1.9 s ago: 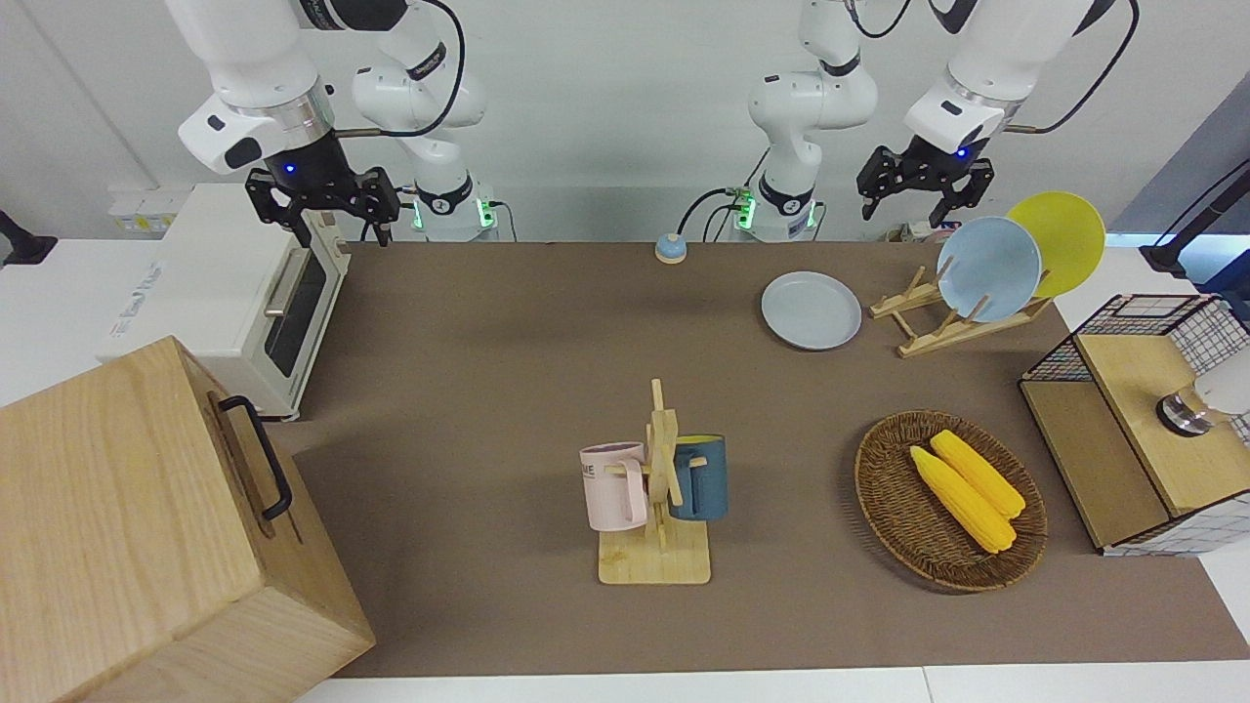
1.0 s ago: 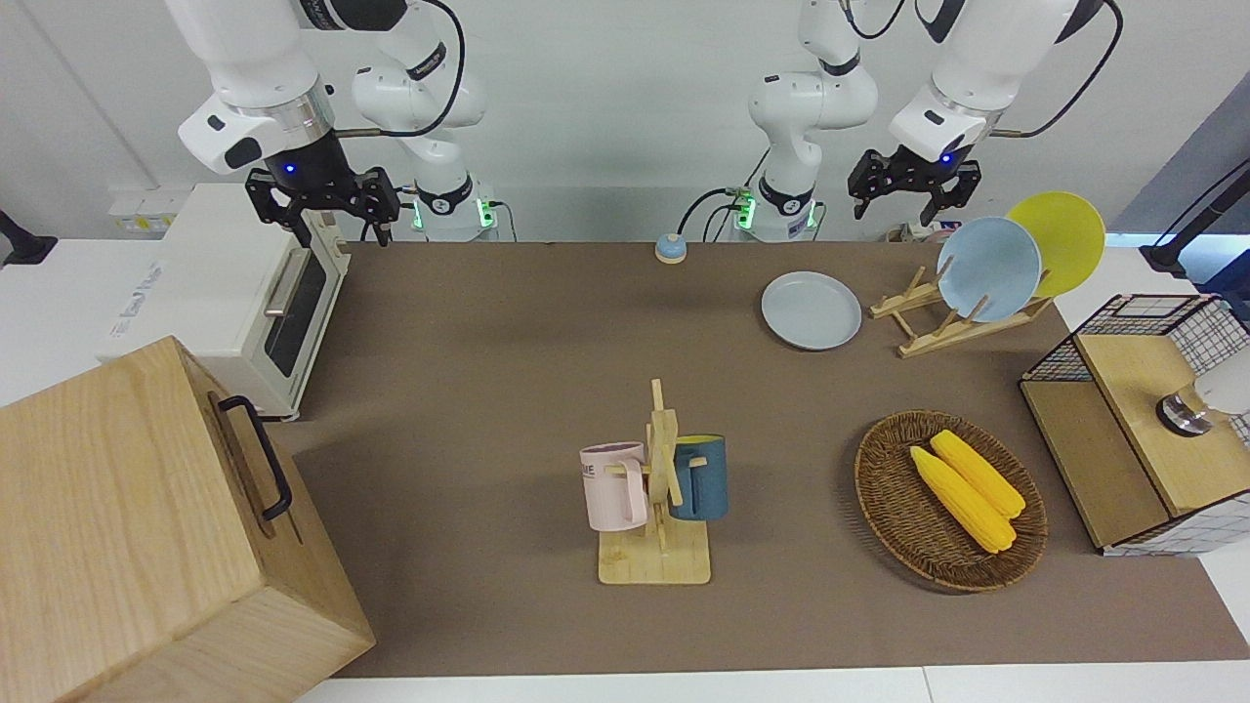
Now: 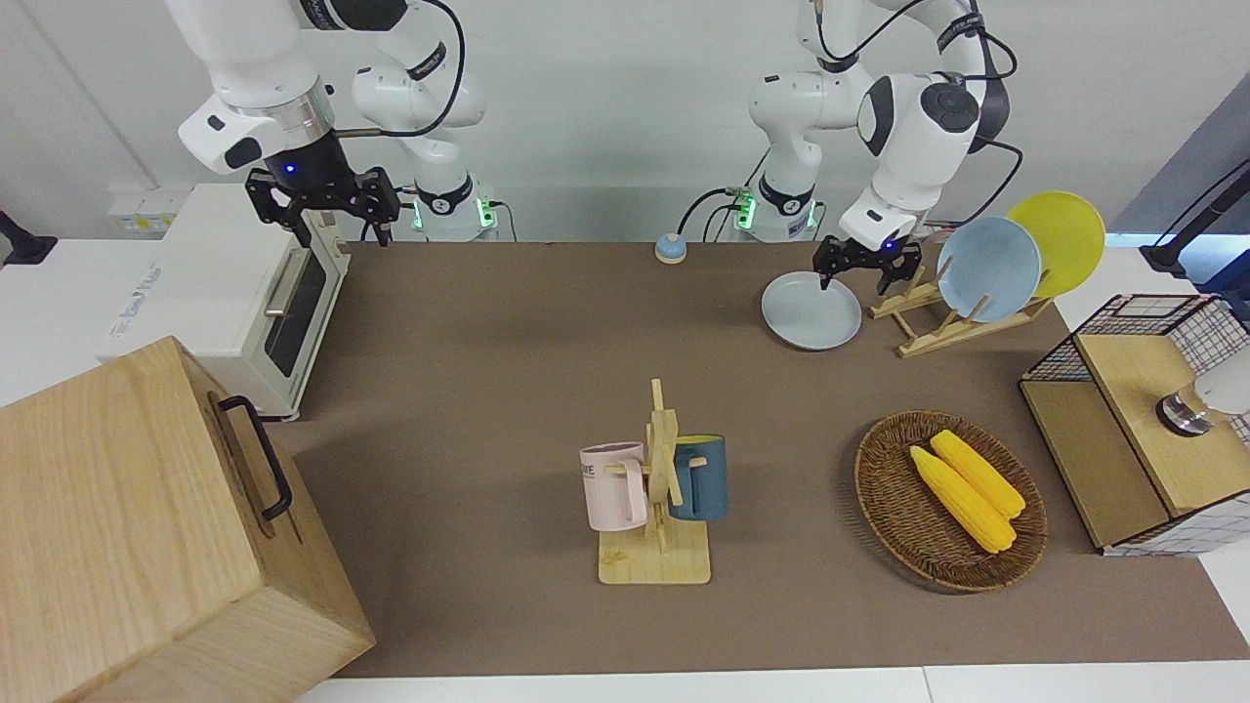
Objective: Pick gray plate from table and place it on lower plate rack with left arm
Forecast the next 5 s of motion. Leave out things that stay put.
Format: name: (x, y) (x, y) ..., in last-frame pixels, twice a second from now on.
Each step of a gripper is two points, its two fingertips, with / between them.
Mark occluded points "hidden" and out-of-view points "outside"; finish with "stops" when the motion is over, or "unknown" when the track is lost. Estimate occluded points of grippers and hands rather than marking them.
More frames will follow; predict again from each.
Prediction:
gray plate: (810, 311) (810, 311) (810, 311) (810, 311) (810, 311) (803, 330) (818, 330) (831, 290) (856, 239) (877, 220) (883, 230)
robot's left gripper: (826, 285)/(878, 290) (809, 311)/(859, 318) (813, 327)/(862, 339) (822, 340)/(868, 359) (819, 349)/(859, 366) (843, 362)/(844, 362) (860, 361)/(860, 361) (876, 323)/(876, 323) (905, 266)/(905, 266) (944, 228)/(944, 228) (946, 210)/(946, 210)

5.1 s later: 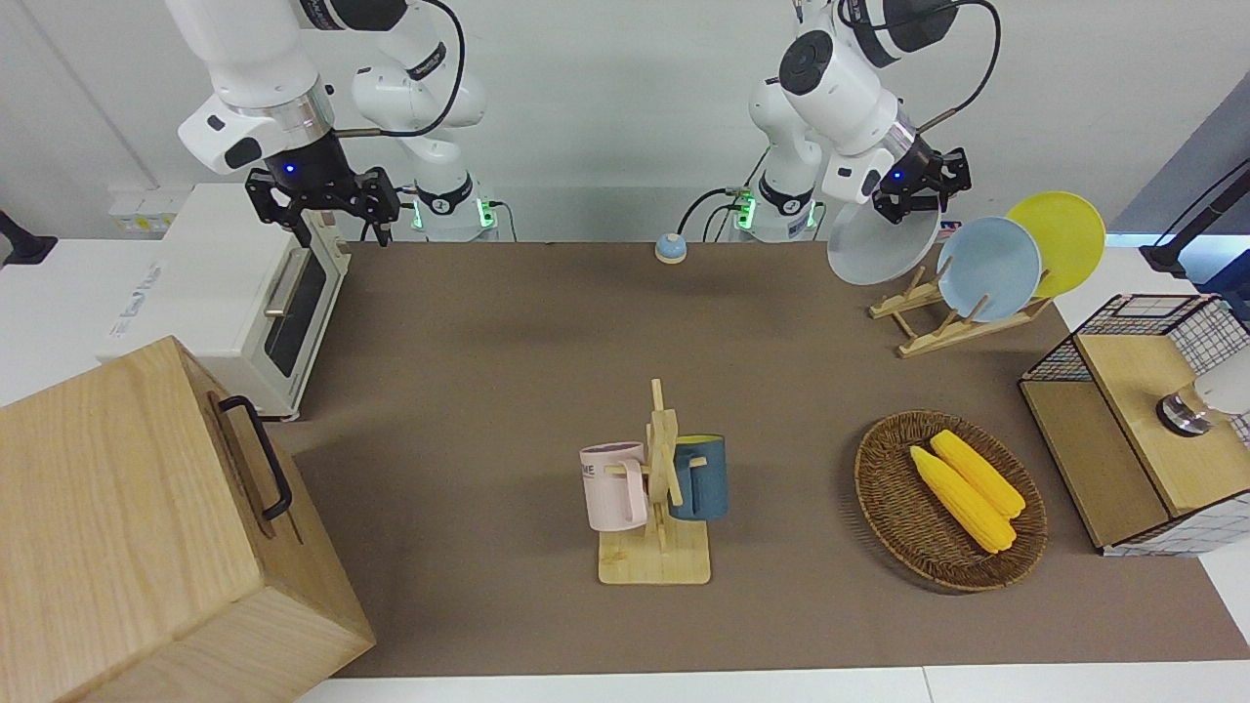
gray plate: (883, 232) (916, 243) (925, 251) (931, 259) (934, 267) (936, 273) (937, 278) (935, 284) stops
robot's left gripper: (946, 210)/(946, 210) (971, 200)/(971, 200) (973, 202)/(973, 202) (963, 210)/(963, 210) (963, 217)/(963, 217) (960, 222)/(960, 222) (962, 227)/(962, 227) (959, 233)/(959, 233) (955, 239)/(955, 239) stops

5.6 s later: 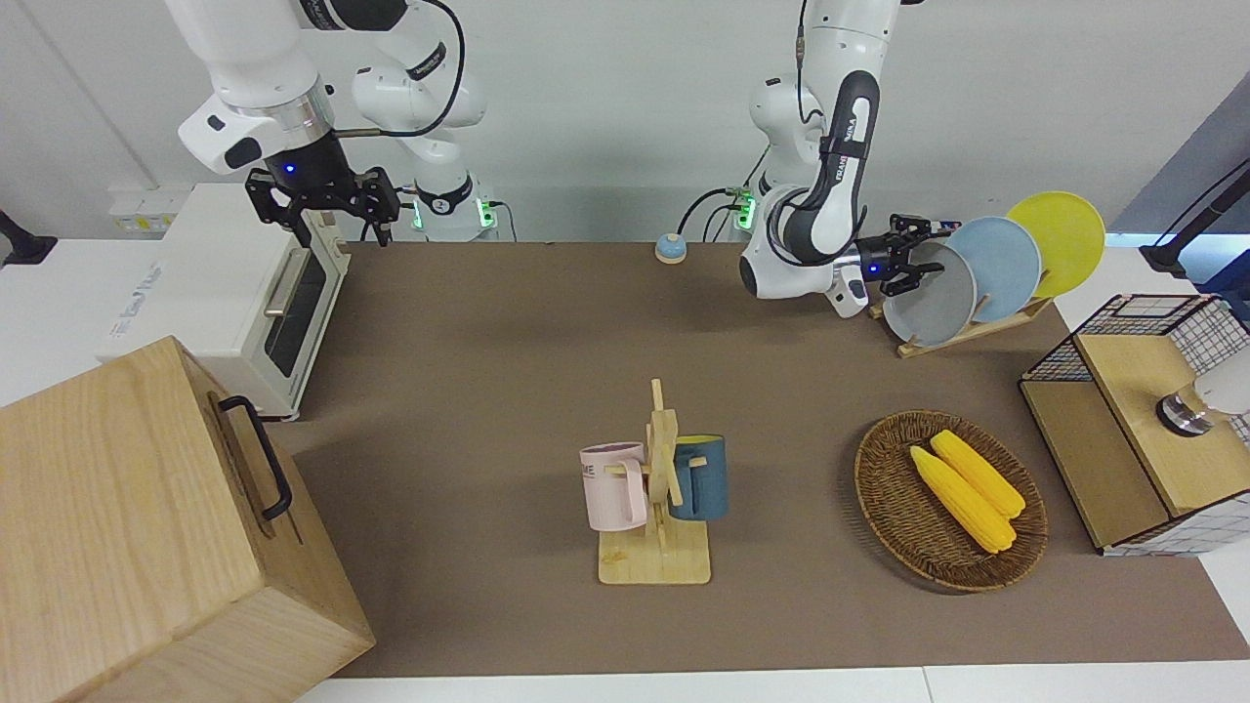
robot's left gripper: (942, 264)/(948, 234) (936, 273)/(944, 226) (924, 273)/(937, 223) (905, 261)/(937, 207) (884, 240)/(941, 199) (884, 246)/(943, 231) (864, 249)/(924, 241) (849, 247)/(910, 240) (874, 243)/(937, 242) (887, 231)/(952, 236) (877, 242)/(942, 250)

